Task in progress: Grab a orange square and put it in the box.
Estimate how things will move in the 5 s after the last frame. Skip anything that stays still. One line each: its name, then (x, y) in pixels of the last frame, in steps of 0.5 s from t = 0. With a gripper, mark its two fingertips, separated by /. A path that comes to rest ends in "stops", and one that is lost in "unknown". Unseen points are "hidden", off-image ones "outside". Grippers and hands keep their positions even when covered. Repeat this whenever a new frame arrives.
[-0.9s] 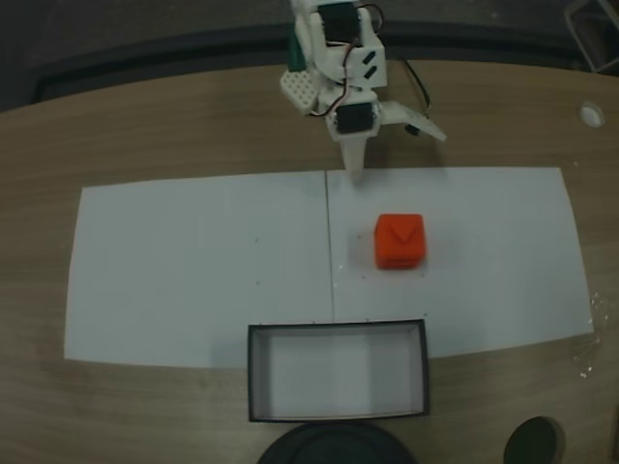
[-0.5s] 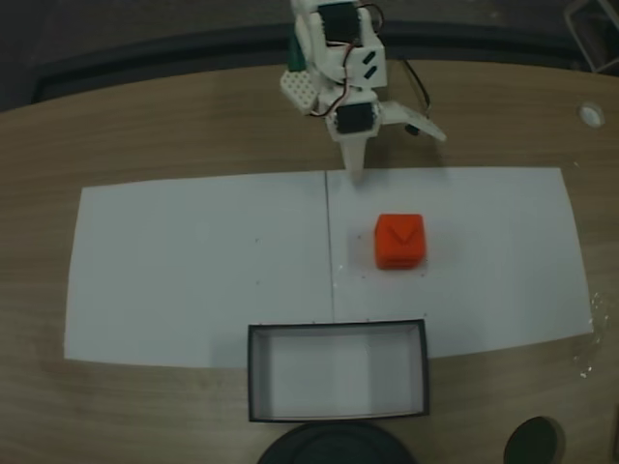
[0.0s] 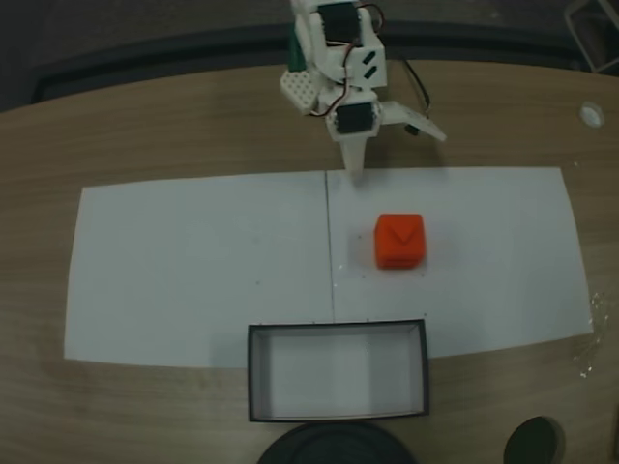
gripper: (363, 197)/(363, 197) (363, 197)/(363, 197) (363, 197)/(363, 197) (363, 197)/(363, 197) (363, 197)/(363, 197) (363, 197)/(363, 197) (363, 197)/(363, 197) (361, 199)/(360, 197) (383, 176)/(368, 178) (405, 233)/(384, 195) (405, 255)/(390, 223)

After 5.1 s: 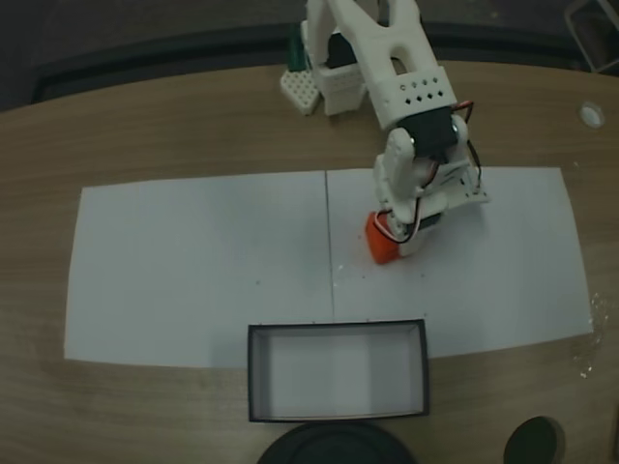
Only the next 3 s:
orange cube: (392, 234) (399, 284) (368, 329) (336, 374) (332, 384) stops
gripper: (406, 260)/(397, 240) (428, 310)/(418, 296) (335, 407)/(334, 388) (341, 392)/(337, 347) (458, 283)/(456, 281) outside (340, 21)/(340, 22)

